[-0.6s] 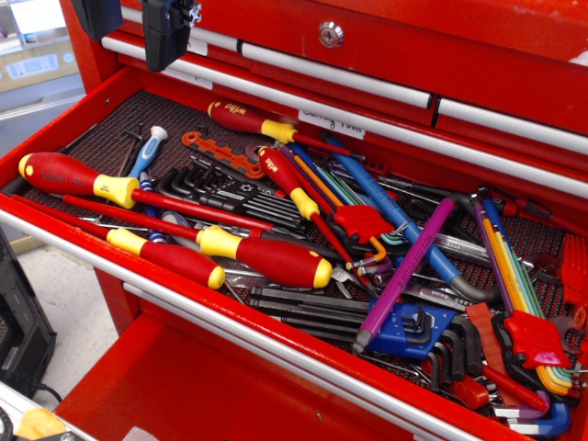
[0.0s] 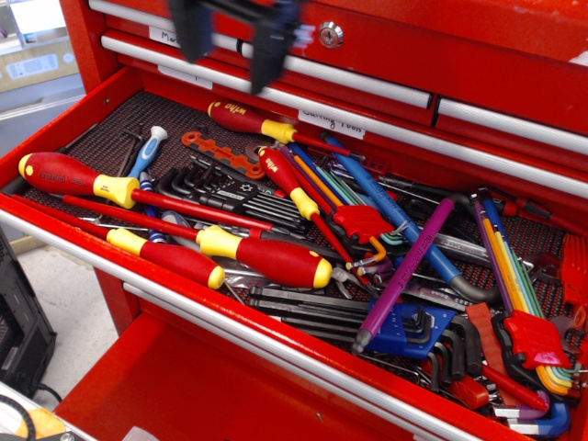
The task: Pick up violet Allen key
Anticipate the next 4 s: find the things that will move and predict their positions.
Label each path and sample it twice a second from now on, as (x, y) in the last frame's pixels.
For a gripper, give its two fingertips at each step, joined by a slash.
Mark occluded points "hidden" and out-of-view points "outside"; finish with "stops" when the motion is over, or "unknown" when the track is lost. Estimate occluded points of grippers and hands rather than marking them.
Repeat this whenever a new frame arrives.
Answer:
violet Allen key: (409, 269) (409, 269) (409, 269) (409, 270) (409, 271) (397, 265) (374, 217) (347, 135) (345, 61)
black robot gripper: (194, 61)/(258, 92) (274, 140)/(340, 173) (354, 218)/(423, 255) (381, 267)/(444, 299) (374, 295)/(424, 317) (372, 291)/(404, 302) (357, 238)/(391, 246) (342, 137)/(385, 141) (341, 56)/(370, 67)

